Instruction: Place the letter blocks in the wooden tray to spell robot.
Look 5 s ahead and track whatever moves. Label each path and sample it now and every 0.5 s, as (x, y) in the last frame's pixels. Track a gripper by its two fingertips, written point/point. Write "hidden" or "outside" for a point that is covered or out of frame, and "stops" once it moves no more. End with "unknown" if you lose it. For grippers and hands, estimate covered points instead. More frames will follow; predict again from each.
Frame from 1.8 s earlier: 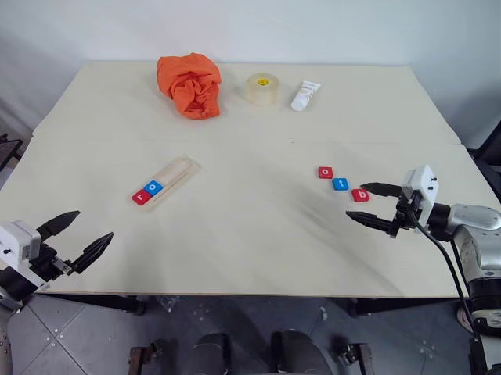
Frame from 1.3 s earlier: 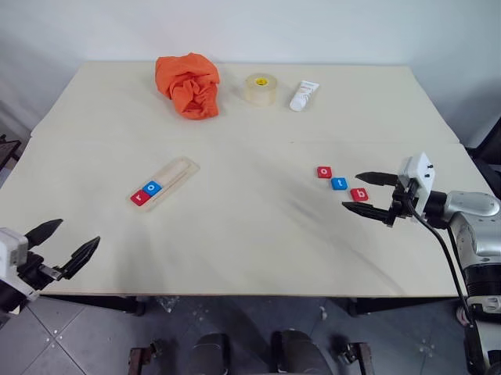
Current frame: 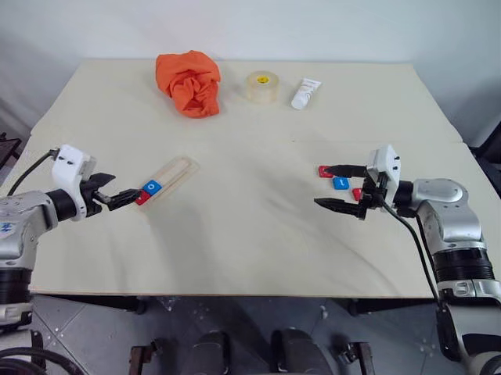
wooden tray: (165, 184) (165, 184) (165, 184) (168, 185) (208, 197) (264, 213) (295, 226) (297, 231) stops
red letter r block: (141, 198) (141, 197) (142, 196) (145, 196) (181, 204) (234, 214) (263, 223) (266, 227) stops
blue letter o block: (153, 188) (153, 188) (154, 188) (157, 188) (194, 199) (249, 212) (278, 223) (281, 227) stops
left gripper: (115, 177)/(142, 191) (127, 179)/(151, 193) (138, 182)/(159, 195) (150, 184)/(168, 198) (189, 191)/(201, 212) (247, 202)/(251, 228) (276, 212)/(277, 240) (276, 216)/(277, 246) (253, 202)/(257, 237) (220, 206)/(225, 244) (208, 211)/(211, 250)
right gripper: (324, 170)/(314, 200) (325, 171)/(315, 201) (327, 171)/(316, 202) (328, 171)/(317, 202) (330, 173)/(319, 204) (342, 186)/(332, 219) (356, 196)/(344, 230) (361, 193)/(348, 227) (369, 191)/(351, 220) (377, 192)/(354, 214) (389, 199)/(362, 215)

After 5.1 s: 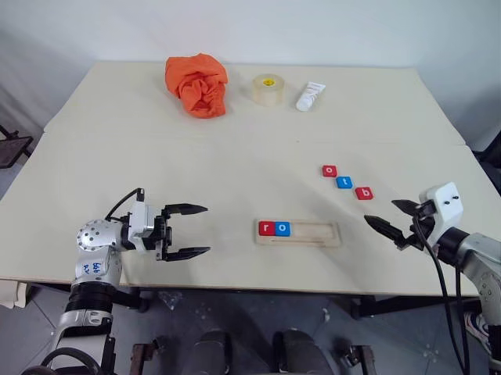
red letter b block: (365, 193) (365, 193) (362, 192) (359, 192) (371, 199) (364, 228) (354, 232) (353, 233) (353, 232) (348, 223) (313, 232)
left gripper: (208, 209)/(211, 248) (208, 210)/(210, 249) (210, 209)/(211, 248) (209, 210)/(211, 249) (208, 210)/(209, 249) (213, 209)/(214, 247) (214, 209)/(215, 248) (218, 218)/(218, 258) (219, 220)/(218, 260) (218, 215)/(218, 255) (217, 212)/(218, 252)
right gripper: (391, 201)/(364, 216) (391, 203)/(362, 216) (378, 186)/(347, 193) (371, 187)/(346, 192) (380, 199)/(361, 201) (374, 228)/(354, 229) (367, 217)/(340, 232) (357, 214)/(344, 240) (353, 218)/(348, 240) (347, 214)/(343, 230) (309, 223)/(311, 241)

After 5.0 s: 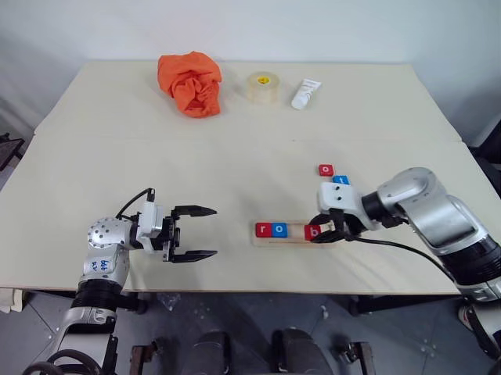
red letter b block: (313, 232) (297, 224) (298, 227) (298, 229) (296, 230) stops
right gripper: (309, 223)/(311, 241) (294, 216)/(296, 233) (298, 215)/(300, 235) (303, 214)/(305, 237) (306, 219)/(307, 232) (302, 225)/(302, 232) (308, 221)/(306, 227) (354, 192)/(342, 212) (393, 193)/(373, 215) (392, 191)/(371, 211) (367, 179)/(345, 193)

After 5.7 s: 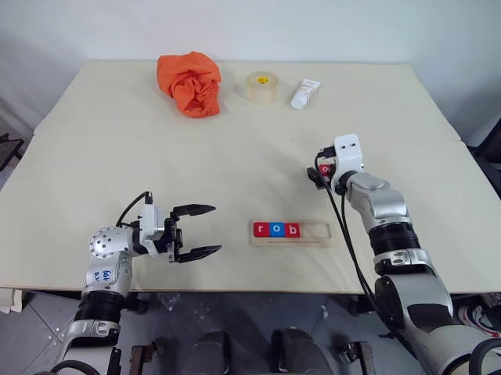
red letter o block: (325, 170) (322, 169) (319, 169) (337, 174) (364, 201) (362, 231) (361, 233) (361, 234) (352, 232) (332, 229) (312, 227)
right gripper: (332, 162)/(308, 169) (330, 165)/(309, 170) (326, 167)/(311, 171) (346, 173)/(330, 176) (373, 200)/(355, 203) (369, 230)/(354, 233) (364, 227)/(356, 238) (360, 225)/(358, 242) (350, 224)/(350, 241) (329, 222)/(331, 238) (309, 219)/(312, 236)

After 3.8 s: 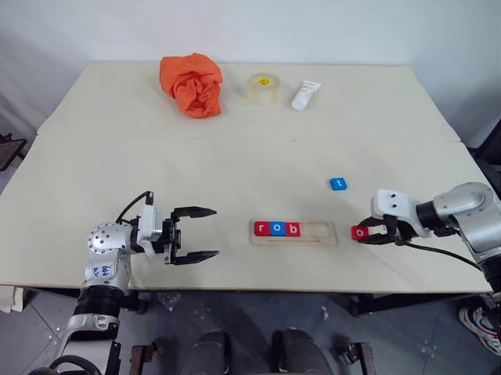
red letter o block: (360, 233) (340, 230) (320, 228) (308, 229) stops
blue letter t block: (339, 184) (339, 184) (339, 184) (339, 184) (339, 184) (339, 184) (339, 184) (338, 184) (337, 183) (352, 189) (360, 222)
left gripper: (217, 212)/(219, 252) (218, 209)/(220, 249) (219, 206)/(221, 246) (219, 204)/(221, 244) (217, 205)/(220, 244) (216, 205)/(220, 244) stops
right gripper: (358, 225)/(358, 241) (337, 223)/(338, 239) (317, 220)/(319, 237) (312, 217)/(313, 237) (349, 212)/(341, 232) (385, 207)/(369, 228) (394, 199)/(374, 218) (374, 191)/(355, 204) (353, 183)/(336, 191) (362, 188)/(344, 192) (369, 222)/(351, 224)

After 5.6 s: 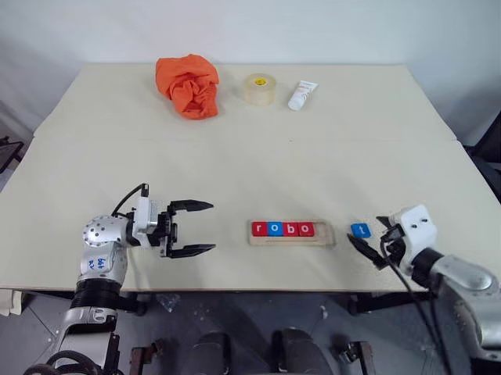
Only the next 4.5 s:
blue letter t block: (361, 230) (361, 229) (360, 228) (334, 220) (323, 227) stops
right gripper: (377, 217)/(347, 234) (368, 218)/(354, 235) (360, 219)/(361, 236) (334, 212)/(336, 229) (323, 219)/(325, 236) (320, 217)/(325, 242) (320, 215)/(324, 240) (330, 223)/(330, 226) (325, 223)/(325, 227) (348, 212)/(347, 233)

